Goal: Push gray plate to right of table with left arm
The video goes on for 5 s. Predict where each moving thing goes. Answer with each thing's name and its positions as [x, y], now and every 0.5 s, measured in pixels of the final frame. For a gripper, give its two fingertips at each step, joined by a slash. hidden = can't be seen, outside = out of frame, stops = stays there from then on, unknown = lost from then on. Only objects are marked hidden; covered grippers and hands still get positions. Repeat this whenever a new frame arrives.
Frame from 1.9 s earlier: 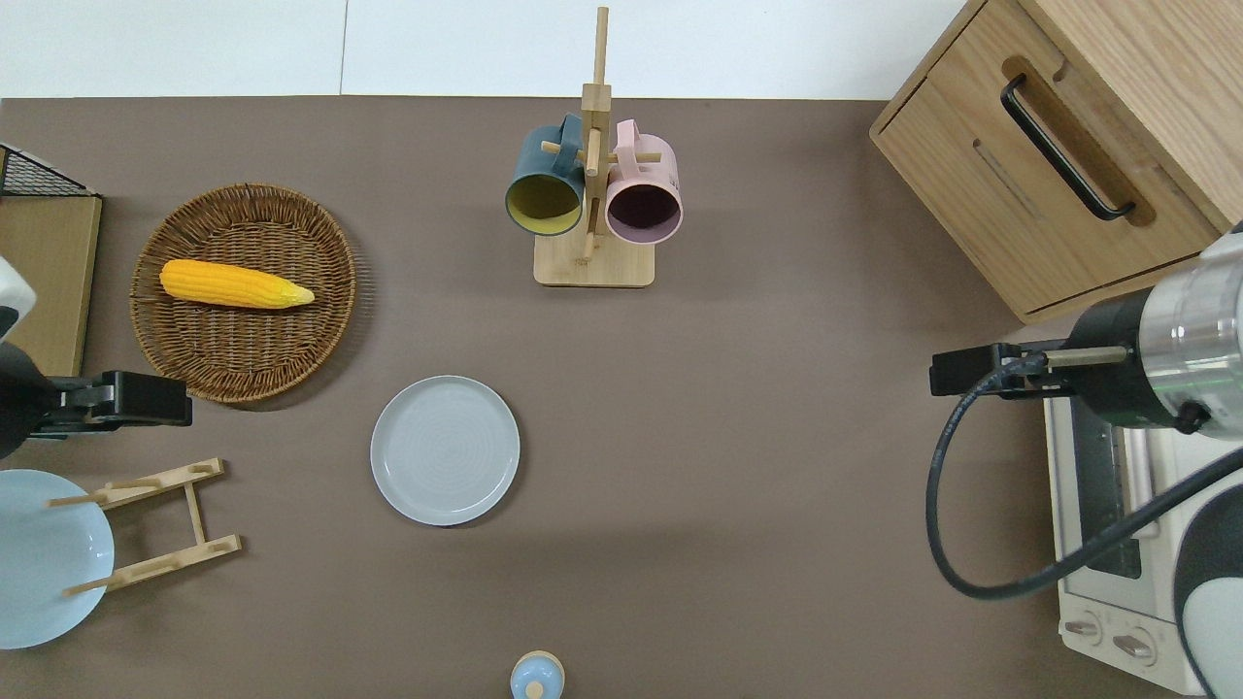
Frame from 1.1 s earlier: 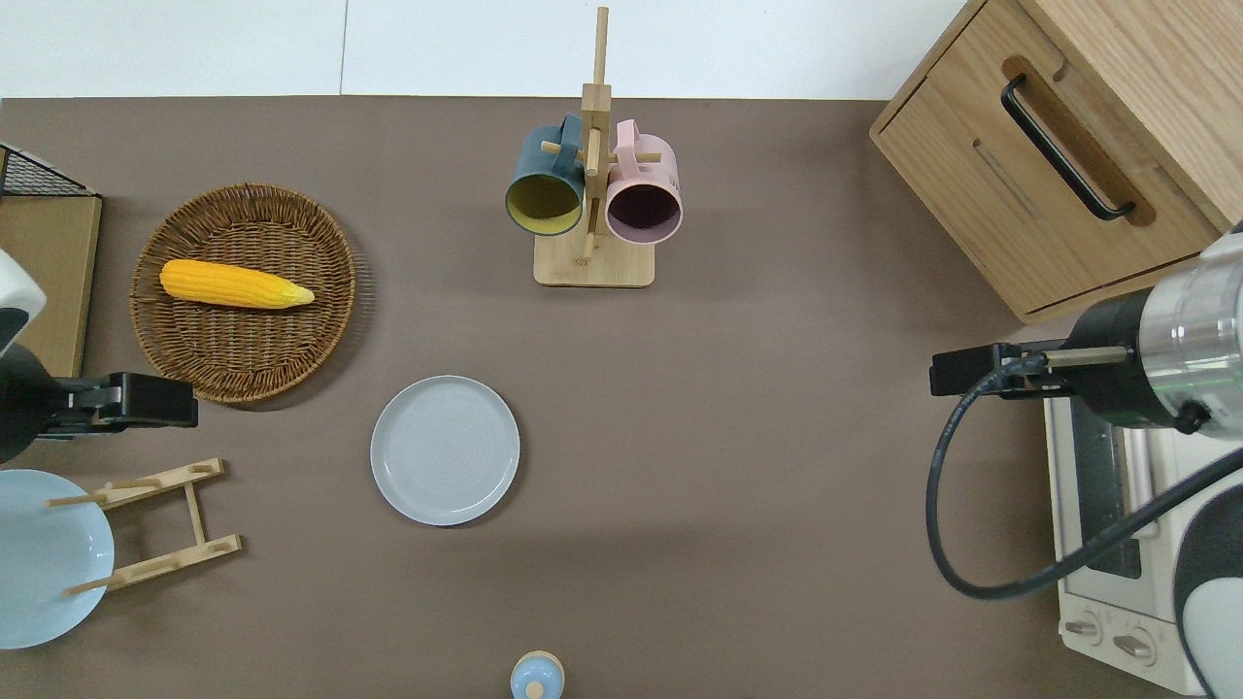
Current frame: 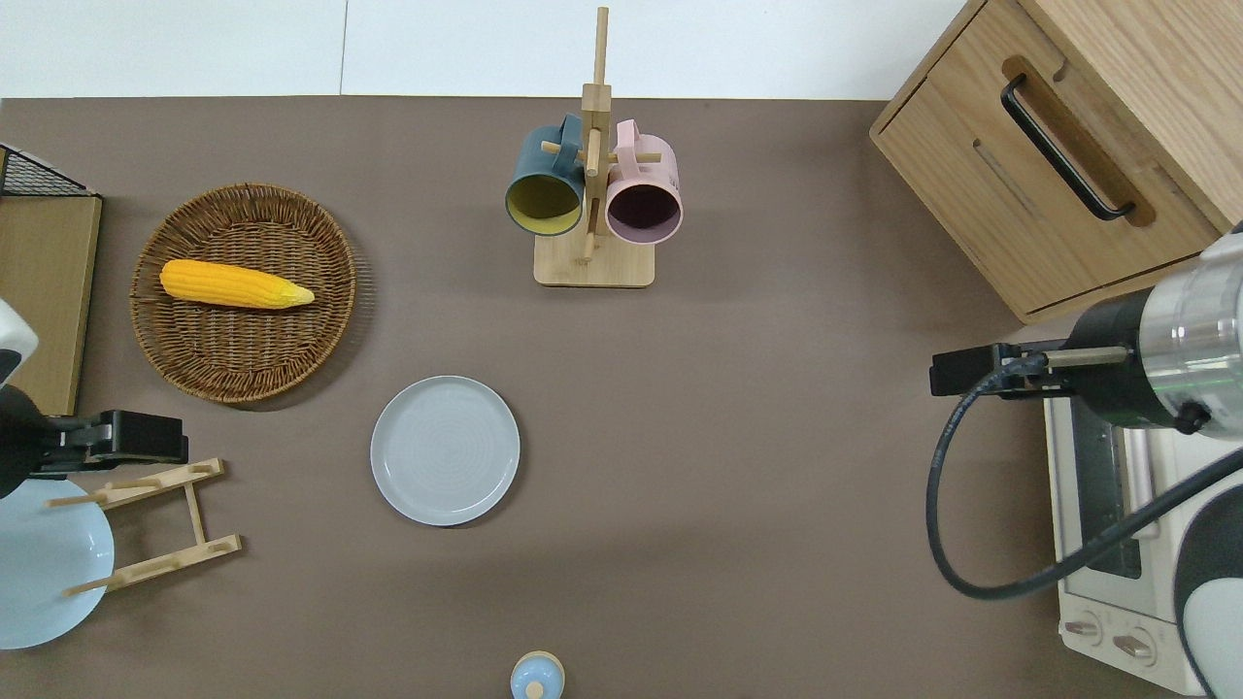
robot's left gripper: [182, 453]/[69, 470] [186, 454]/[75, 471] [222, 456]/[119, 472] [276, 461]/[185, 476] [325, 478]/[243, 492] [357, 481]/[284, 498] [394, 465]/[327, 481] [397, 465]/[343, 480] [379, 473]/[370, 475] [378, 473]/[375, 473] [389, 474]/[386, 475]

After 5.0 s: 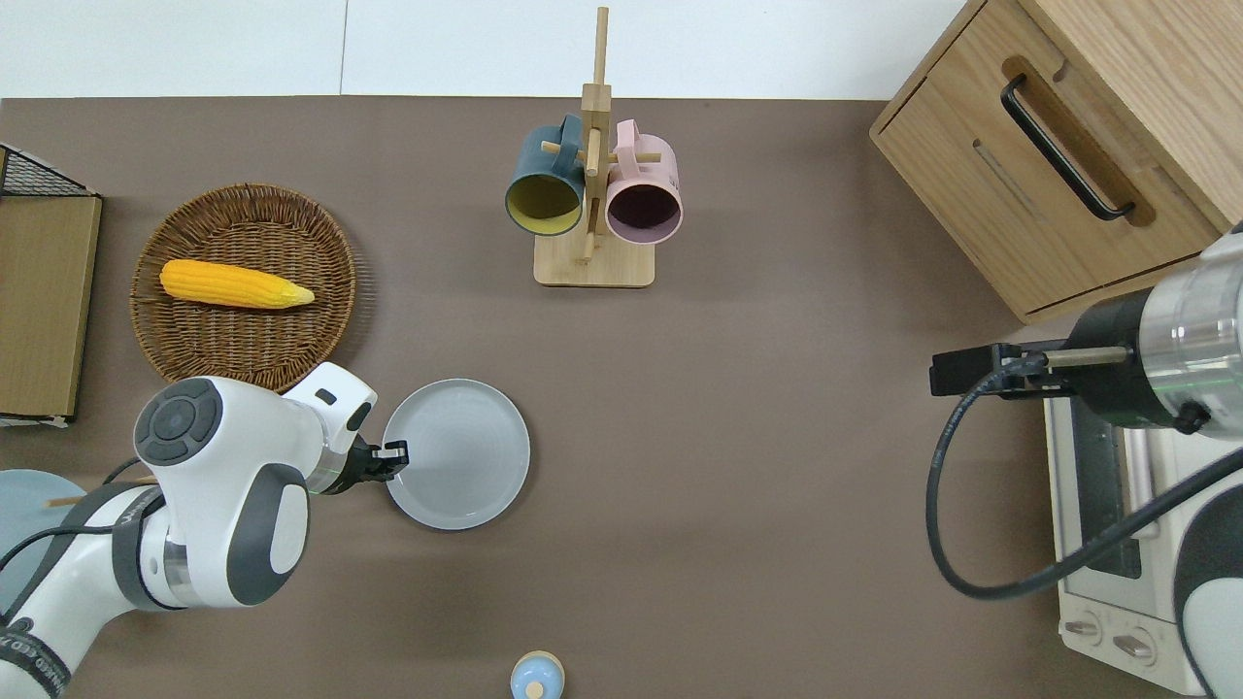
gray plate: [456, 454] [503, 459] [554, 464] [607, 469] [649, 474] [681, 466] [701, 460] [729, 461] stops
robot's left gripper: [389, 474]/[386, 475] [430, 481]/[427, 482] [498, 483]/[496, 484] [544, 495]/[542, 496] [582, 503]/[580, 503] [617, 495]/[615, 495] [639, 493]/[637, 494] [668, 494]/[666, 495] [678, 496]/[671, 499] [690, 482]/[635, 503] [623, 455]/[550, 472]

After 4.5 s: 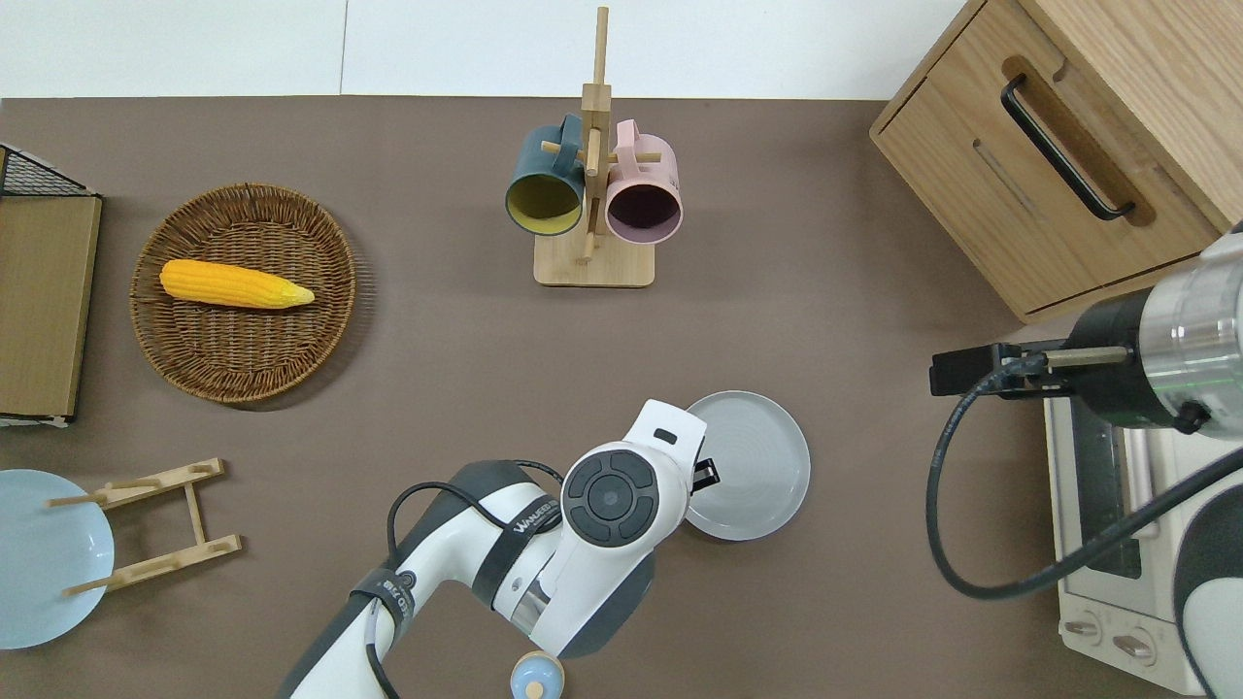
robot's left gripper: [690, 484]/[639, 503] [629, 457]/[556, 474] [534, 428]/[457, 443] [442, 402]/[362, 420] [356, 392]/[269, 411] [310, 386]/[220, 408] [251, 386]/[157, 410] [190, 378]/[84, 404] [197, 379]/[90, 403] stops

